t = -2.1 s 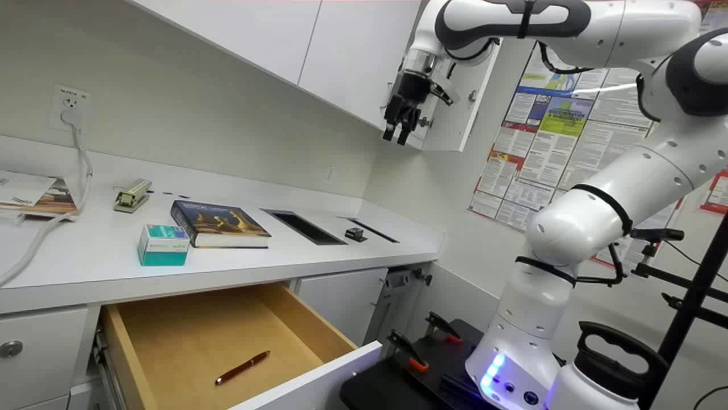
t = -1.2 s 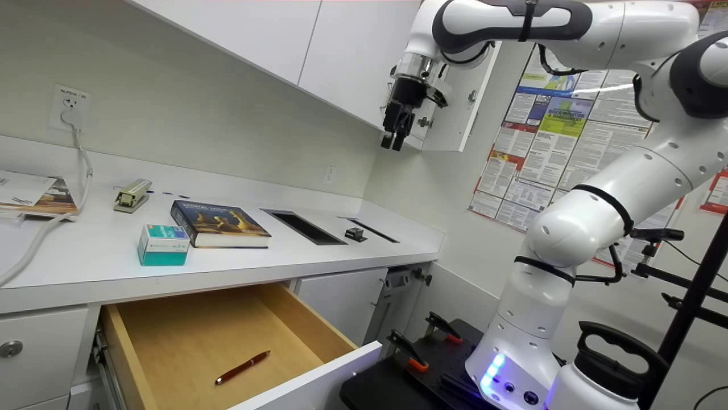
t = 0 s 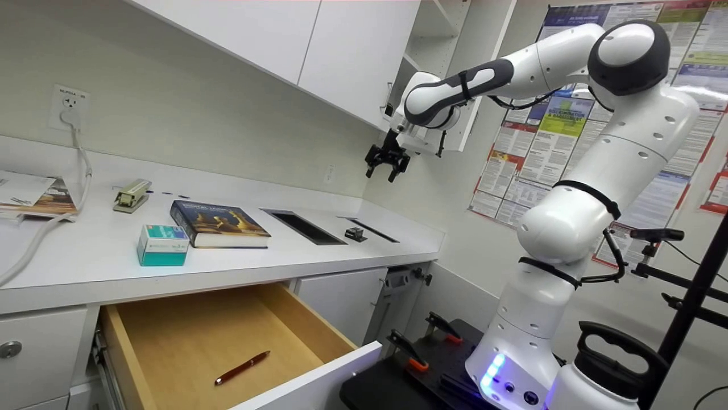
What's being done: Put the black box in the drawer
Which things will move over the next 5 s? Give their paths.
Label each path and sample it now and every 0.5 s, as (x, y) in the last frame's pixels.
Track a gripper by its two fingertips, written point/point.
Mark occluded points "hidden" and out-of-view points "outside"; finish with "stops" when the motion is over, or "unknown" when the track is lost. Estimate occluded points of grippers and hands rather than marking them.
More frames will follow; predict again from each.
gripper: (389, 180)/(369, 176) (379, 180)/(358, 173) (366, 195)/(346, 185) (366, 211)/(350, 201) (363, 216)/(350, 204) (367, 221)/(351, 211) (369, 229)/(353, 219) (364, 235)/(348, 226) (359, 237)/(349, 231) (358, 235)/(350, 231) (356, 228)/(347, 225)

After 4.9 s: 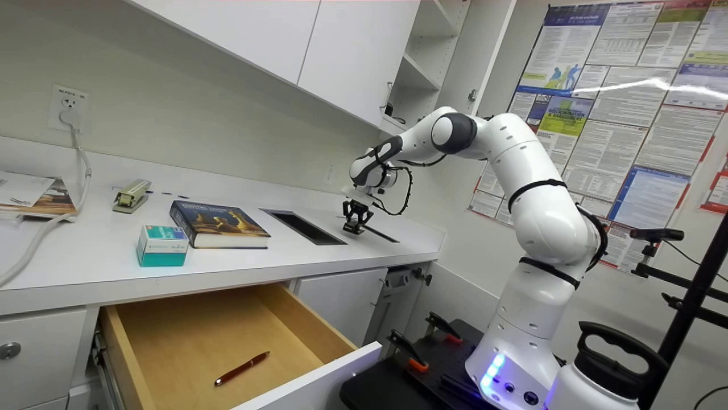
small black box: (354, 228) (345, 222) (337, 216) (334, 212) (325, 218) (307, 227) (290, 256) (289, 264) (266, 295) (237, 334) (202, 359)
gripper: (356, 229)/(348, 225) (348, 225)/(338, 222) (339, 216)/(328, 214) (337, 213)/(326, 212) (338, 215)/(327, 214) (312, 226)/(302, 226) (290, 260)/(283, 263) (292, 262)/(284, 265) (276, 290)/(265, 293) (244, 332)/(229, 337) (207, 357)/(188, 365)

